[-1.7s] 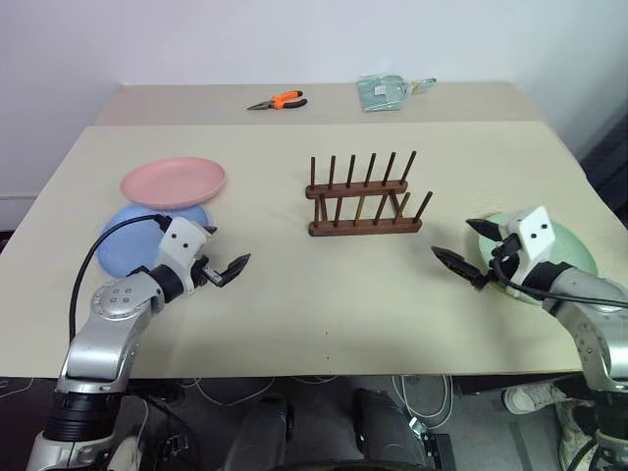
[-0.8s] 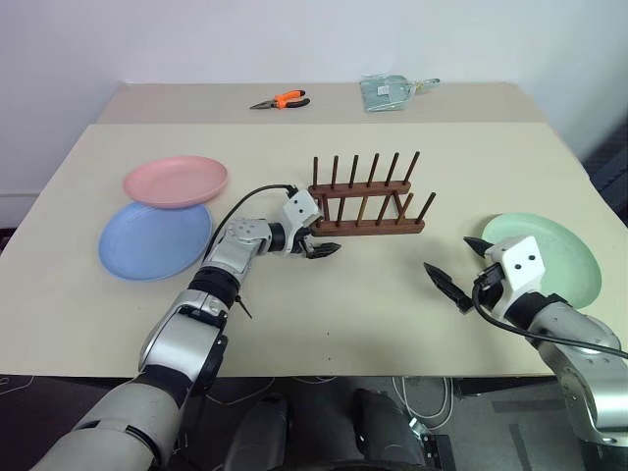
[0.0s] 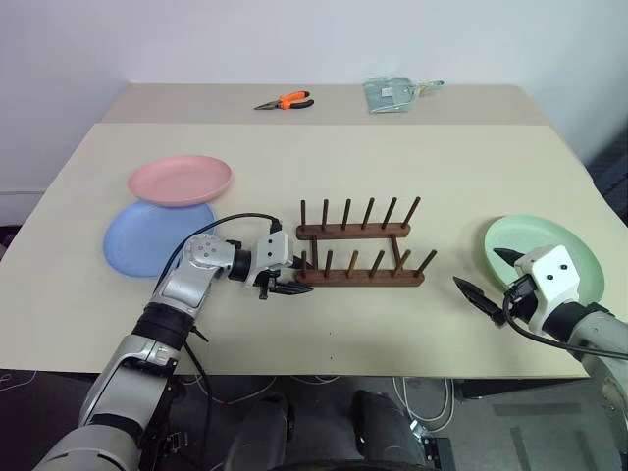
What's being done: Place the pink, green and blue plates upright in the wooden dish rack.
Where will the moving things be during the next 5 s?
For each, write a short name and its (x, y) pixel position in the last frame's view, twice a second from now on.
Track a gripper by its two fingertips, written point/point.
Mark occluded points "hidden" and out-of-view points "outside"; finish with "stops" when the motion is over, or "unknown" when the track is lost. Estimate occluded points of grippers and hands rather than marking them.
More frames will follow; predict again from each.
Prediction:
wooden dish rack: (360, 248) (360, 231) (358, 214) (351, 205) stops
pink plate: (174, 183) (174, 183) (174, 183) (174, 183) (173, 180) (234, 145) (354, 102) (386, 95) (411, 106) (422, 132) (411, 171)
left gripper: (313, 266)/(314, 289) (312, 256)/(317, 271) (304, 245)/(315, 256) (221, 214)/(229, 214) (138, 188)/(140, 172) (207, 172)/(214, 168) (305, 135)/(309, 130) (260, 97)/(267, 95) (277, 171)/(291, 187) (305, 236)/(323, 266) (313, 239)/(331, 271)
right gripper: (493, 248)/(453, 277) (448, 246)/(422, 264) (412, 242)/(393, 254) (400, 236)/(374, 259) (391, 234)/(361, 264) (383, 202)/(356, 242) (365, 156)/(353, 196) (385, 150)/(379, 163) (407, 145)/(400, 150) (441, 139)/(427, 142) (493, 128)/(464, 135)

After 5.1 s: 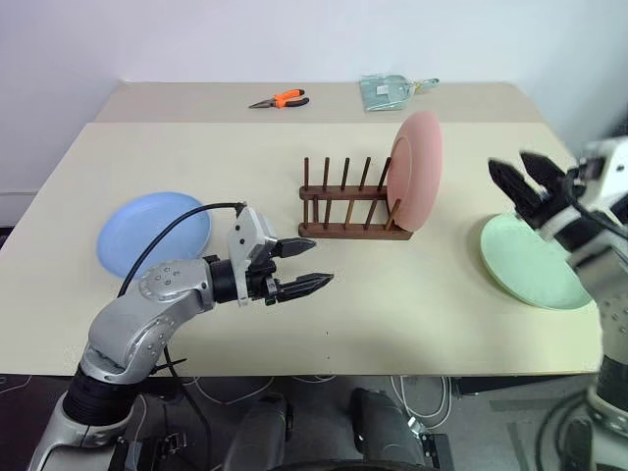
green plate: (538, 259) (536, 257) (477, 143) (386, 69) (368, 137) (361, 169) stops
blue plate: (153, 236) (153, 236) (153, 236) (153, 236) (153, 236) (153, 236) (157, 234) (180, 213) (220, 147) (261, 80) (294, 82)
left gripper: (317, 243)/(335, 276) (321, 249)/(336, 283) (295, 237)/(313, 265) (274, 228)/(294, 252) (277, 231)/(299, 255) (211, 188)/(249, 203) (100, 238)/(106, 247) (129, 231)/(138, 231) (105, 195)/(124, 192) (80, 159)/(110, 154) (139, 184)/(166, 185)
right gripper: (520, 152)/(489, 159) (488, 267)/(473, 272) (477, 119)/(461, 121) (412, 18)/(396, 14) (383, 85)/(373, 84) (398, 53)/(364, 66) (315, 110)/(281, 170) (306, 124)/(278, 187) (301, 113)/(275, 151) (296, 102)/(273, 115) (307, 100)/(290, 102)

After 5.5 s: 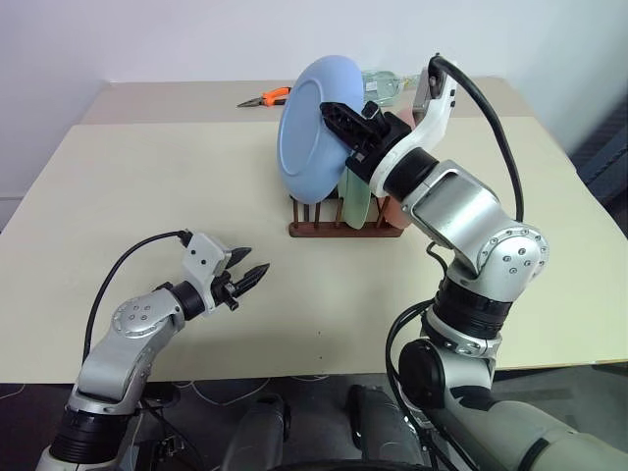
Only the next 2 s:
blue plate: (320, 130) (331, 142) (312, 170) stops
left gripper: (252, 248)/(270, 263) (263, 247)/(281, 264) (269, 248)/(286, 266) (254, 249)/(273, 266) (206, 249)/(226, 262)
right gripper: (329, 102)/(320, 104) (337, 112)/(329, 116) (319, 81)/(306, 87) (448, 78)/(403, 112) (509, 206)/(472, 229)

